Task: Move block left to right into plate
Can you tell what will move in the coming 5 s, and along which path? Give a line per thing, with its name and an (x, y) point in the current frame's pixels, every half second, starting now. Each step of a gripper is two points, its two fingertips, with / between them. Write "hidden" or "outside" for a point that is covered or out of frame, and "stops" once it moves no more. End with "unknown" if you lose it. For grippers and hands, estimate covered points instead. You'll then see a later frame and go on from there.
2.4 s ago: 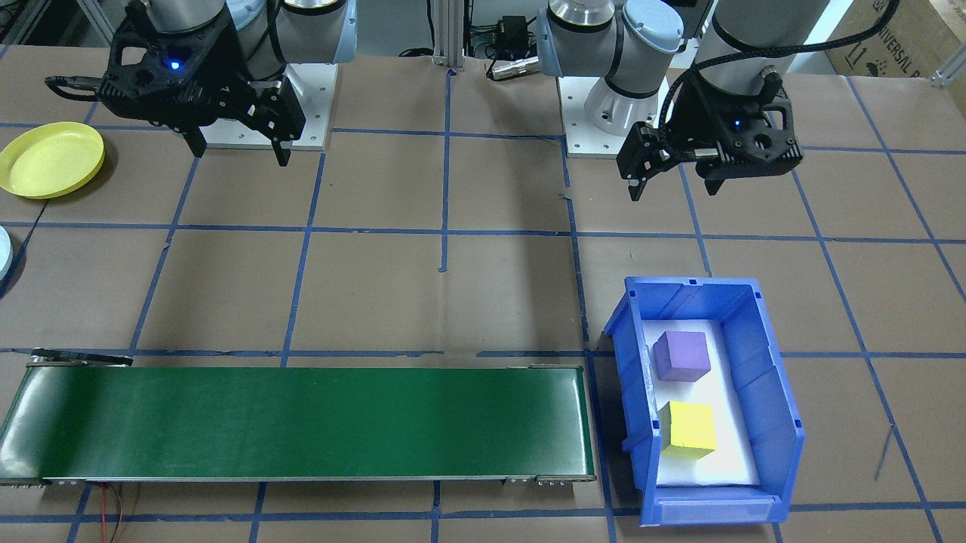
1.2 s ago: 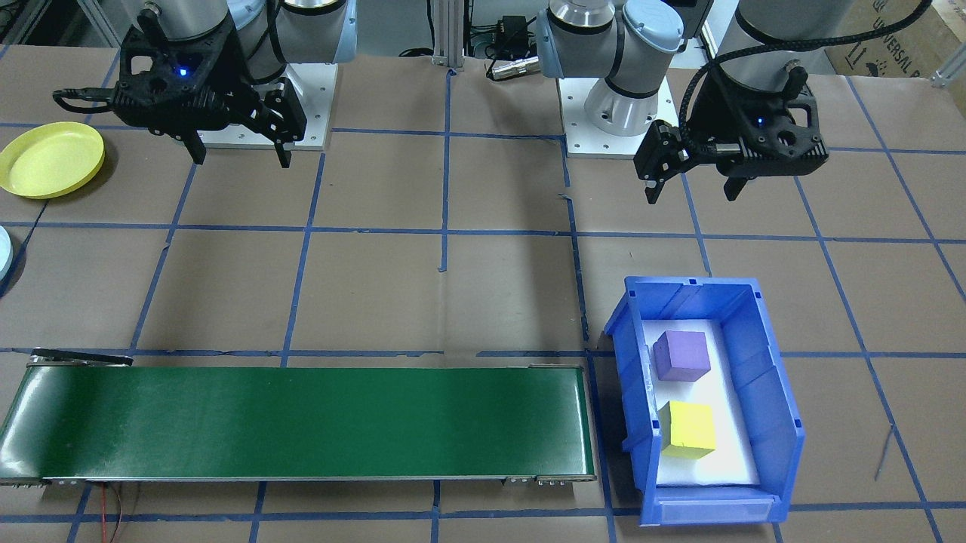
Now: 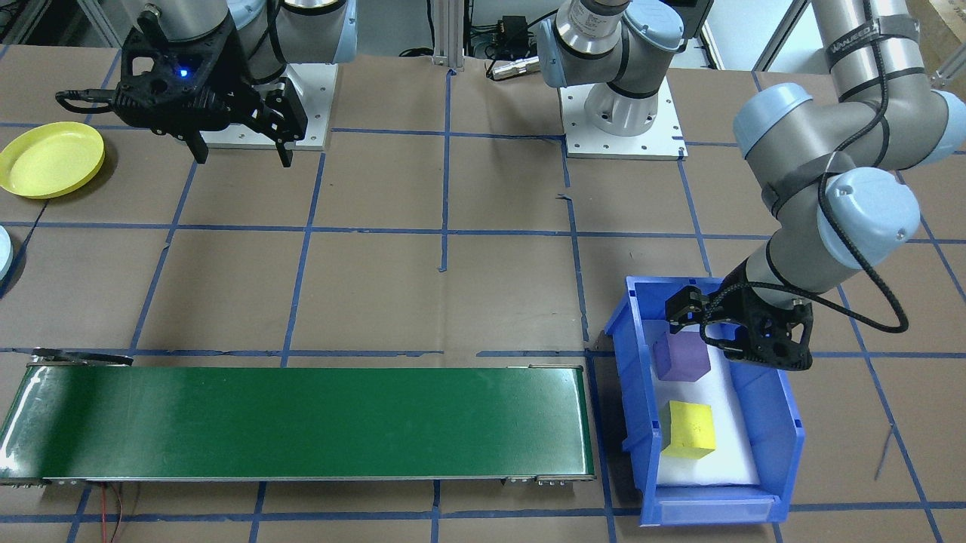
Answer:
purple cube: (681, 354) (681, 354) (681, 354) (676, 347) (667, 331) (620, 348) (545, 389) (501, 407) (474, 410) (447, 414) (423, 415)
robot's left gripper: (737, 339)/(676, 329) (720, 352)/(662, 341) (697, 361)/(667, 354) (701, 362)/(682, 359) (711, 330)/(688, 326) (600, 344)/(577, 339) (547, 391)/(482, 380) (562, 399)/(496, 392) (680, 410)/(609, 399) (753, 423)/(685, 410) (743, 431)/(679, 419)

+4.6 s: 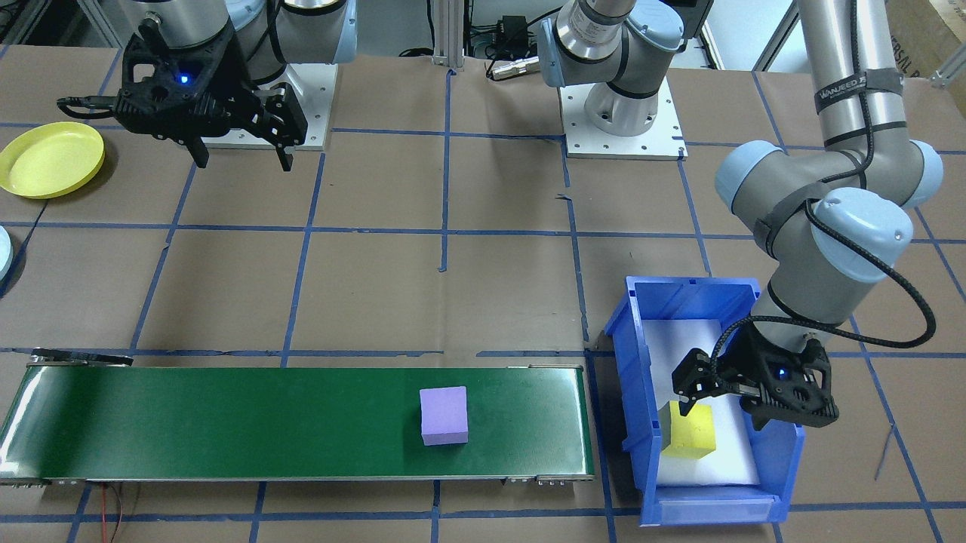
purple cube: (444, 415) (420, 415) (396, 415) (373, 415) (349, 415) (325, 415) (301, 415) (276, 415) (253, 415) (230, 415) (207, 415)
yellow cube: (687, 428) (687, 428) (687, 428) (687, 428) (687, 428) (687, 429) (688, 430) (696, 432) (702, 426) (665, 401) (610, 411)
robot's left gripper: (753, 425)/(685, 412) (742, 432)/(678, 419) (734, 433)/(672, 421) (731, 433)/(670, 421) (731, 433)/(670, 421) (723, 431)/(664, 418) (709, 430)/(669, 422) (708, 433)/(675, 425) (737, 422)/(699, 414) (671, 389)/(631, 376) (569, 394)/(536, 385)
robot's right gripper: (285, 164)/(207, 161) (278, 170)/(201, 168) (276, 181)/(200, 179) (236, 205)/(160, 202) (187, 296)/(112, 296) (187, 334)/(113, 337) (159, 333)/(85, 338) (156, 344)/(82, 347) (165, 361)/(96, 364) (187, 391)/(122, 398) (199, 396)/(137, 403)

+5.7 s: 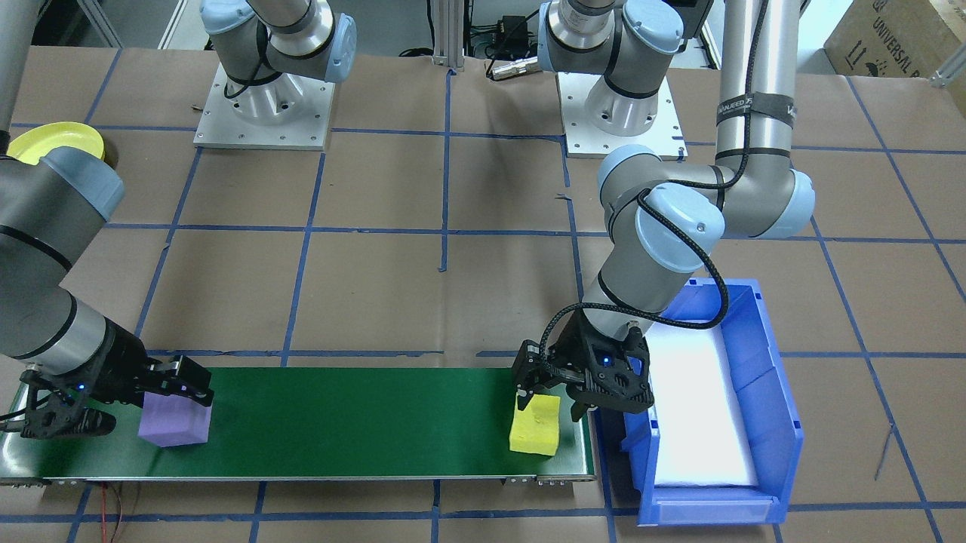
yellow cube: (536, 424) (512, 424) (489, 424) (465, 424) (438, 424) (412, 424) (387, 424) (362, 424) (338, 424) (313, 424) (287, 425)
robot's left gripper: (579, 416)/(517, 402) (618, 379)/(550, 369) (688, 251)/(616, 250) (711, 208)/(638, 210) stops
robot's right gripper: (197, 405)/(182, 407) (133, 401)/(121, 402) outside outside outside outside (105, 326)/(46, 326) (197, 370)/(142, 366) (260, 387)/(207, 384) (301, 397)/(249, 394) (309, 403)/(258, 399)

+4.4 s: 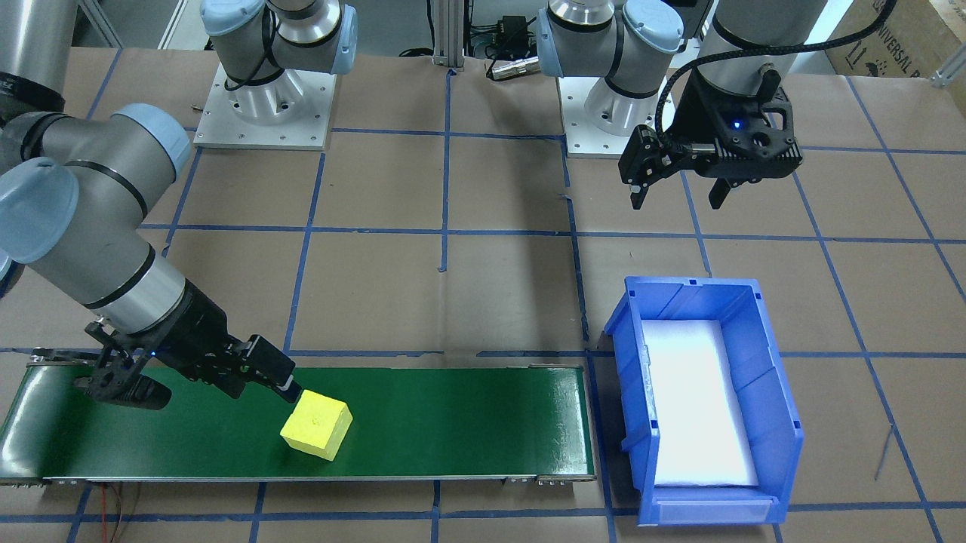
yellow cube: (317, 424) (291, 425) (269, 427) (248, 429) (225, 426) (201, 423) (155, 392) (84, 332) (27, 255) (7, 189) (20, 160)
robot's right gripper: (296, 396)/(244, 392) (310, 401)/(259, 397) (294, 415)/(259, 411) (263, 417)/(251, 415) (219, 417)/(215, 417) (195, 405)/(194, 405) (180, 395)/(180, 395) (94, 344)/(94, 344) (5, 238)/(5, 238) outside (16, 136)/(16, 136)

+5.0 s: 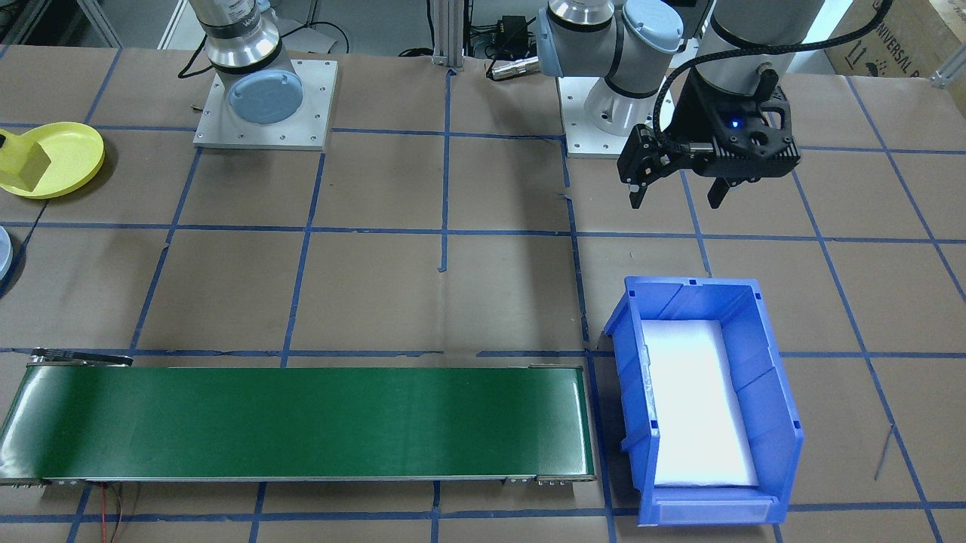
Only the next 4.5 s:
yellow cube: (20, 160) (33, 154) (46, 149) (49, 138) (50, 130) stops
robot's right gripper: (14, 137)/(14, 137) (28, 124)/(25, 125) (24, 111)/outside (24, 116)/outside (39, 109)/outside (87, 82)/(29, 63) (192, 71)/(131, 43) (249, 64)/(183, 39) (246, 101)/(172, 88) (261, 125)/(180, 123)

